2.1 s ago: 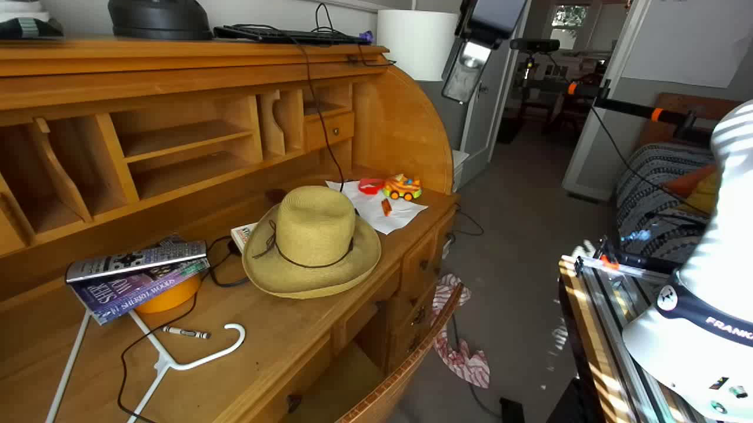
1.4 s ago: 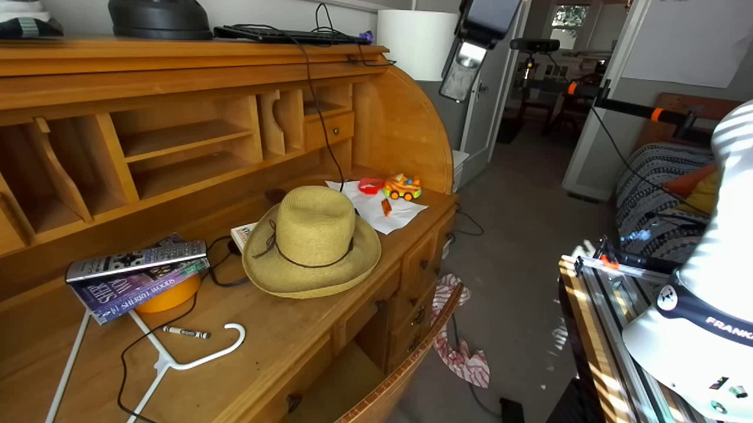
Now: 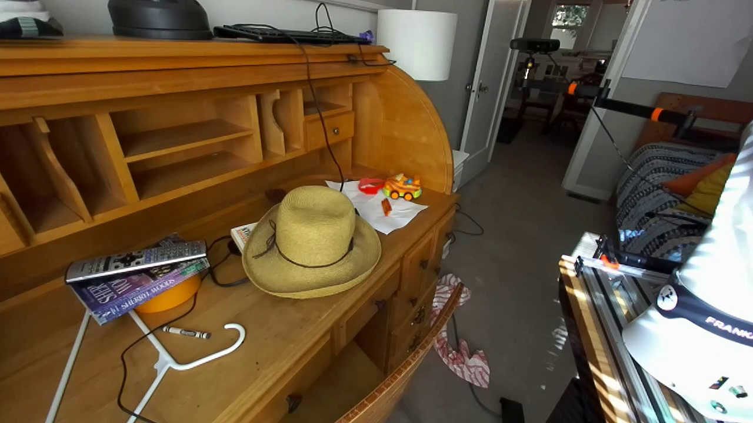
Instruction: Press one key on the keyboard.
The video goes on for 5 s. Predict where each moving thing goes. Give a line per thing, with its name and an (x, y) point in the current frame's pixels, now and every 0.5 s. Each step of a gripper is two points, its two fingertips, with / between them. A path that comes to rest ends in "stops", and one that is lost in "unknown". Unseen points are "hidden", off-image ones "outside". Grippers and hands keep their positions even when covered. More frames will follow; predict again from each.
gripper: outside outside outside outside outside outside outside outside outside outside (336, 9)/(336, 9)

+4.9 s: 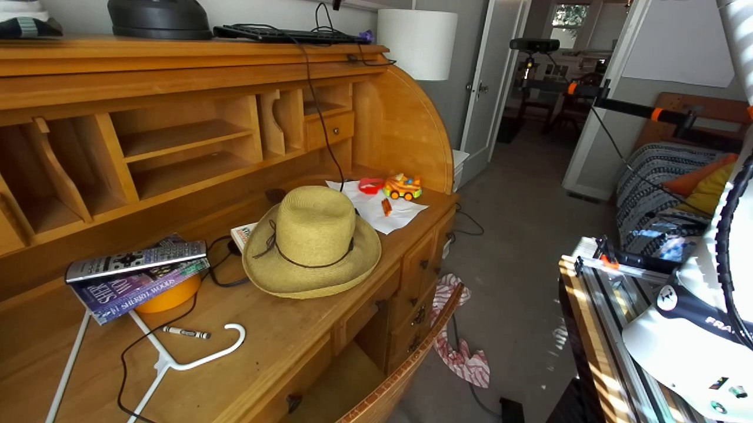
gripper: (337, 8)/(337, 8) (334, 16)/(333, 16) (333, 18)/(332, 18) (332, 23)/(331, 23) (329, 30)/(328, 30) (325, 30)/(325, 30) (323, 31)/(323, 31) (323, 32)/(323, 32) (323, 32)/(323, 32) (325, 16)/(325, 16) outside

